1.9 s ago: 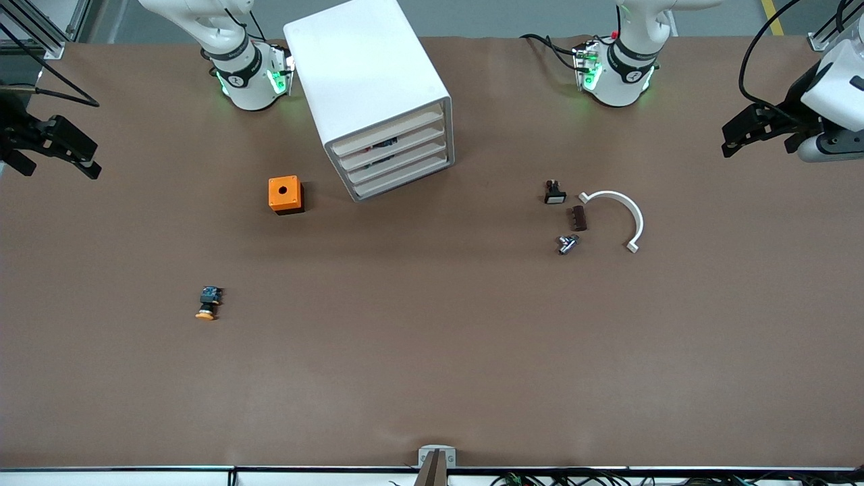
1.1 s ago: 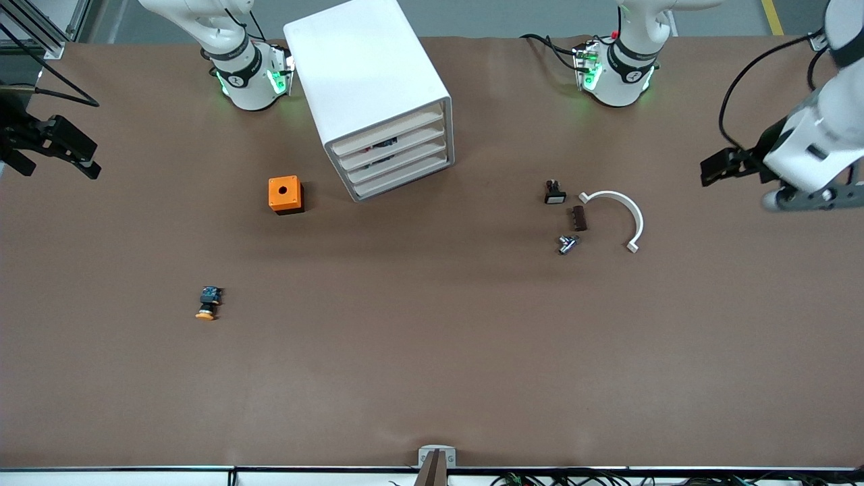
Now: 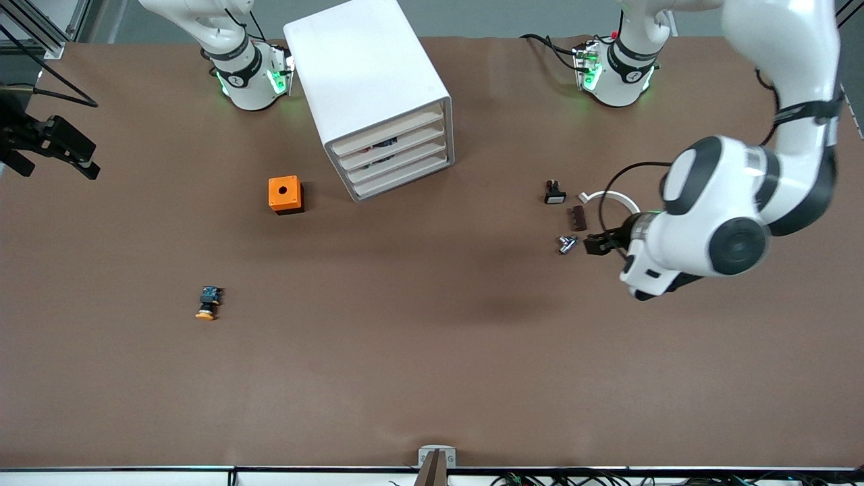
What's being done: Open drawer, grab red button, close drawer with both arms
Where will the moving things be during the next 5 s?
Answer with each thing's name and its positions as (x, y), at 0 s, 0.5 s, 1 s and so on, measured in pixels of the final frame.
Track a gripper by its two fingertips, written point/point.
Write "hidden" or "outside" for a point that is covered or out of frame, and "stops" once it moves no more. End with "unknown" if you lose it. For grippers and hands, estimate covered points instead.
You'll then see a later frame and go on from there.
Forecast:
white drawer: (374, 107) (374, 107) (374, 107) (374, 107) (374, 107) (374, 107) (374, 107) (379, 117) (398, 153) (407, 175) (408, 180)
red push button with black body: (383, 142) (383, 142) (383, 142) (383, 142) (383, 142) (383, 142) (383, 142) (385, 147) (402, 180) (410, 203) (410, 208)
robot's left gripper: (592, 239)/(632, 222) (531, 236)/(560, 207) (480, 213)/(495, 179) (452, 198)/(458, 163) (430, 177)/(427, 151) (419, 167)/(414, 150) (409, 149)/(405, 137) (409, 143)/(407, 140) (430, 184)/(429, 181) (449, 216)/(447, 205) (483, 251)/(480, 226)
robot's right gripper: (34, 172)/(95, 175) (34, 172)/(95, 175) (34, 172)/(94, 175) (33, 173)/(94, 175) (31, 174)/(91, 177) (33, 174)/(92, 178) (66, 185)/(118, 192) (138, 195)/(175, 213) (232, 201)/(262, 229) (323, 200)/(349, 232) (374, 190)/(400, 220)

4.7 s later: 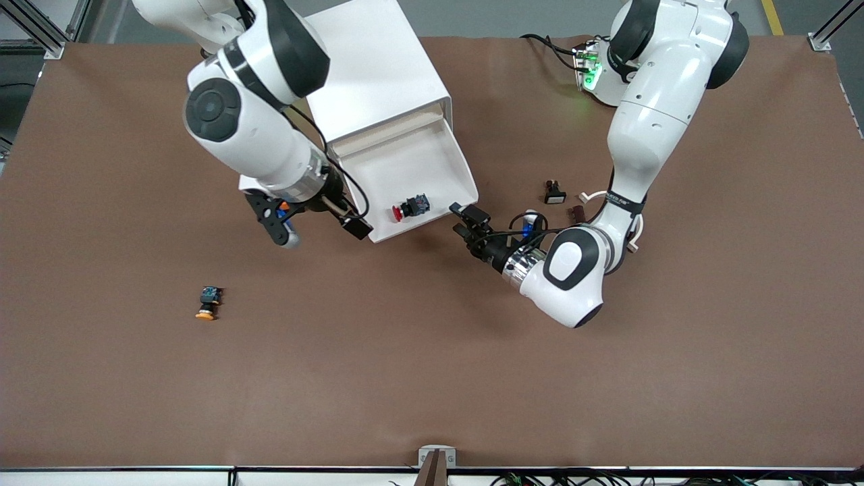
white drawer: (408, 180) (408, 180) (408, 180) (408, 180) (408, 180) (408, 180) (408, 180) (408, 180) (404, 171) (390, 141) (374, 107)
red push button with black body: (410, 208) (410, 208) (410, 208) (411, 208) (410, 212) (385, 227) (315, 262) (256, 288) (243, 301) stops
robot's left gripper: (455, 225)/(452, 207) (511, 266)/(510, 237) (574, 274)/(579, 238) (567, 263)/(575, 222) (585, 264)/(607, 225) (550, 267)/(581, 237) (478, 271)/(514, 254) (437, 261)/(474, 251) (422, 236)/(457, 225) (398, 198)/(431, 184) (381, 170)/(413, 154)
robot's right gripper: (344, 196)/(370, 228) (384, 189)/(409, 218) (395, 192)/(417, 220) (404, 197)/(422, 219) (411, 201)/(421, 213) (389, 217)/(400, 230) (316, 251)/(331, 261) (251, 281)/(269, 285) (232, 300)/(249, 300) (232, 309)/(249, 307) (235, 308)/(251, 306)

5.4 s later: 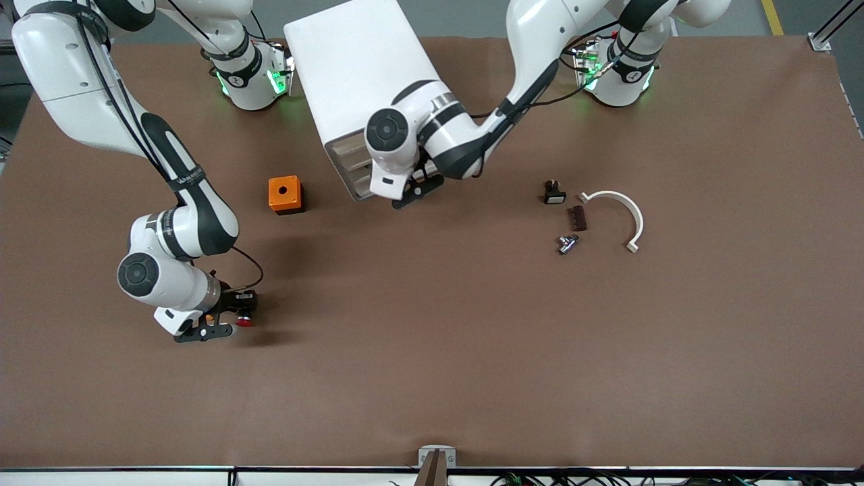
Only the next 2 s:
robot's left gripper: (388, 180)/(419, 163) (486, 260)/(515, 230) (648, 267)/(684, 235) (737, 226)/(786, 202) (764, 165)/(819, 154)
robot's right gripper: (235, 308)/(253, 306) (203, 314)/(241, 309) (150, 299)/(194, 299) (103, 248)/(153, 249) (72, 217)/(126, 219)

